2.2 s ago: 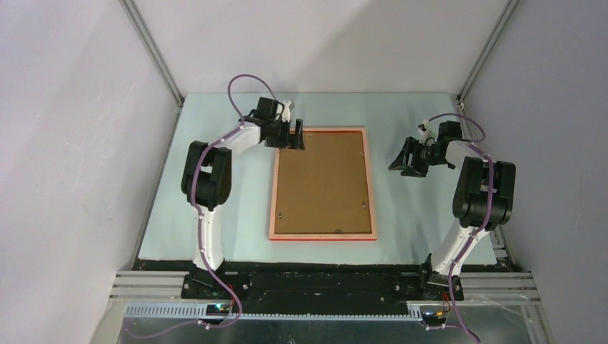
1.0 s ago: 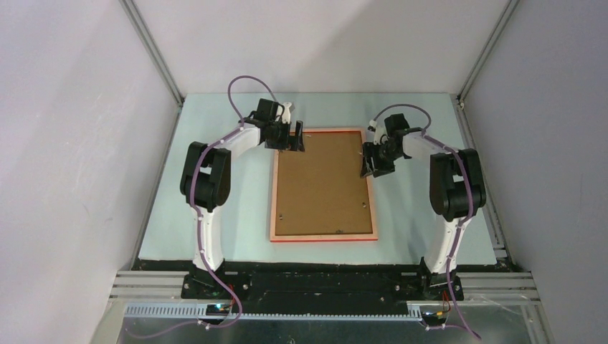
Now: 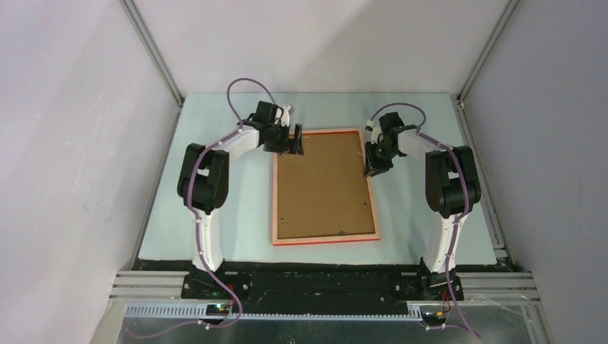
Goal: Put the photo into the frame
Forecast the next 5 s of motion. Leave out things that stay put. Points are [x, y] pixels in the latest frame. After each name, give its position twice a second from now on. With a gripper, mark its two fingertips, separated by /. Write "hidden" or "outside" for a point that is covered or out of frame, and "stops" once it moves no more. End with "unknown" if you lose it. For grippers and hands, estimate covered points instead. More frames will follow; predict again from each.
robot's left gripper: [283, 152]/[303, 154] [281, 152]/[301, 154] [278, 149]/[299, 151] [280, 149]/[300, 151] [280, 150]/[300, 152] [280, 152]/[300, 155] [280, 154]/[299, 157] [280, 158]/[298, 162] [280, 165]/[297, 169] [275, 167]/[293, 174] [272, 166]/[289, 175]

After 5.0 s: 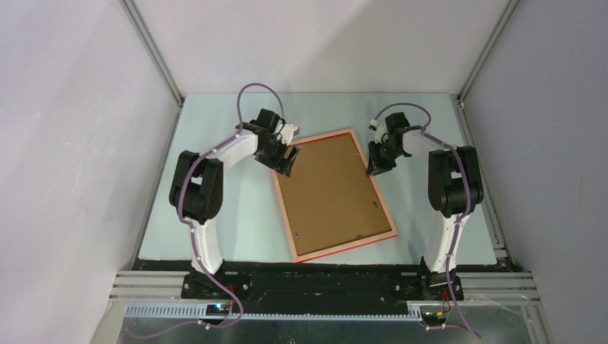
robot's left gripper: [272, 167]/[289, 176] [277, 168]/[294, 178] [276, 169]/[293, 179] [276, 169]/[292, 179] [278, 170]/[294, 180] [284, 176]/[299, 185] [280, 172]/[298, 182] [260, 178]/[280, 185] [267, 185]/[283, 189] [279, 184]/[285, 186] [282, 182]/[287, 184]
robot's right gripper: [368, 175]/[371, 175] [368, 175]/[371, 175] [368, 175]/[371, 175] [368, 175]/[372, 175] [368, 175]/[372, 175] [368, 175]/[372, 175] [368, 175]/[372, 175] [368, 175]/[372, 175] [371, 176]/[374, 176] [374, 185]/[378, 185] [372, 187]/[381, 187]

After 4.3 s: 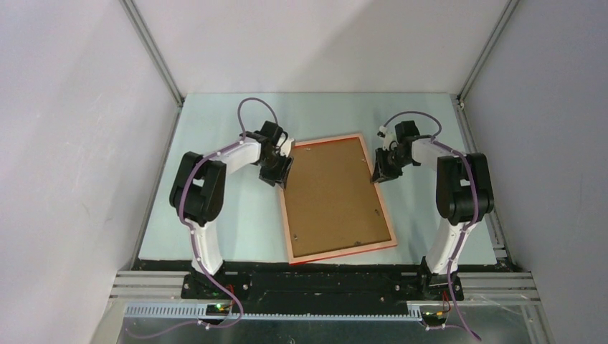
robot's right gripper: [373, 182]/[376, 182] [374, 188]/[381, 188] [372, 177]/[382, 177] [370, 170]/[378, 169] [372, 169]/[376, 169] [370, 165]/[375, 165] [367, 165]/[376, 163] [369, 165]/[378, 163] [371, 165]/[377, 163] [370, 166]/[378, 163] [375, 167]/[386, 166]

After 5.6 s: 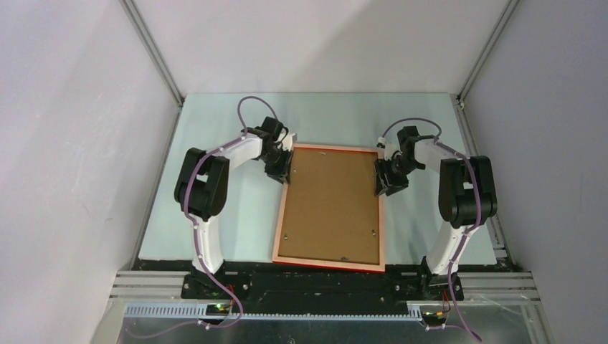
wooden picture frame with brown backing: [333, 205] [330, 196] [331, 191] stops
robot's left gripper: [285, 183]/[289, 183] [281, 181]/[284, 181] [271, 172]/[283, 172] [269, 163]/[286, 163] [277, 165]/[292, 165] [276, 163]/[288, 164] [279, 163]/[288, 163] [279, 163]/[286, 163] [277, 163]/[287, 164] [275, 171]/[288, 172] [279, 182]/[288, 182]
robot's right gripper: [376, 195]/[386, 194] [377, 182]/[377, 182] [374, 170]/[374, 170] stops

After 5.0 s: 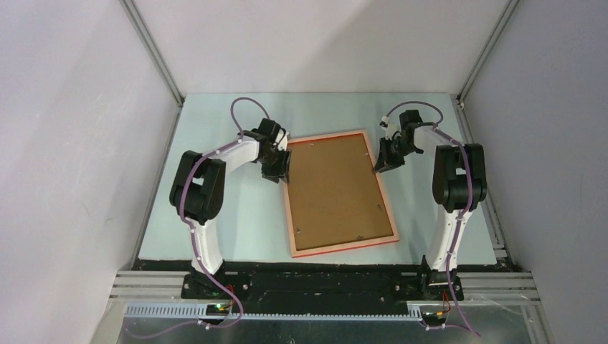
robot's left gripper: [279, 182]/[288, 182] [286, 178]/[288, 178] [287, 169]/[289, 169] [285, 166]/[287, 165] stops
robot's right gripper: [377, 171]/[377, 171] [375, 173]/[382, 174] [377, 187]/[391, 187] [368, 200]/[382, 198] [366, 205]/[379, 201] stops

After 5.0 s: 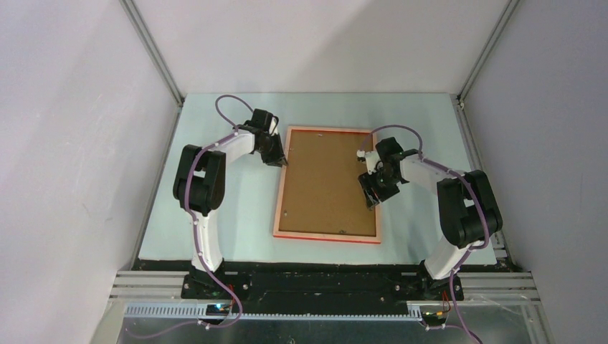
wooden picture frame with brown backing: [330, 183] [330, 183] [329, 183] [328, 182] [327, 182] [331, 182] [338, 179] [346, 175] stops
robot's left gripper: [283, 165]/[286, 164] [283, 165]/[285, 164] [283, 165]/[285, 165] [281, 166]/[283, 165] [281, 168]/[283, 167] [285, 168]/[287, 168] [286, 170]/[303, 163] [289, 177]/[308, 174] [292, 185]/[313, 190] [293, 189]/[314, 198] [297, 197]/[314, 206]
robot's right gripper: [369, 206]/[381, 201] [371, 206]/[380, 201] [373, 206]/[381, 201] [374, 199]/[385, 196] [371, 190]/[382, 189] [377, 186]/[379, 186] [384, 182]/[386, 183] [395, 179]/[398, 180] stops

